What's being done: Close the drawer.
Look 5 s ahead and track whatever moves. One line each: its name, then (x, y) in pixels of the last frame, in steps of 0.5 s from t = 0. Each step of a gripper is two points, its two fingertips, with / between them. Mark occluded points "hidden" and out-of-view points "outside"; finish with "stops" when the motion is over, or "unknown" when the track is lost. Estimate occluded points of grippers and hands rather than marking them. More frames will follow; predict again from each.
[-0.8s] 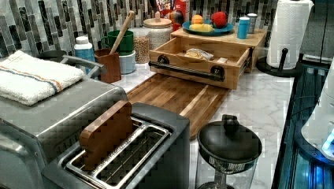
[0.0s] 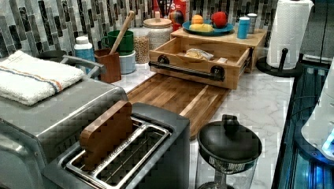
wooden drawer with black handle: (201, 62) (201, 62) (201, 62) (201, 62) (201, 62) (201, 61) (202, 61) (204, 59) (209, 54) (216, 48) (217, 47)
black robot gripper: (162, 17)/(167, 16) (158, 29)/(180, 25) (159, 45)/(176, 41) (162, 58)/(167, 56) (161, 72)/(164, 70) (169, 81)/(171, 80) (181, 86)/(184, 85) (186, 83)/(188, 82) (190, 75)/(191, 74) (198, 66)/(199, 65) (200, 64)/(202, 63)

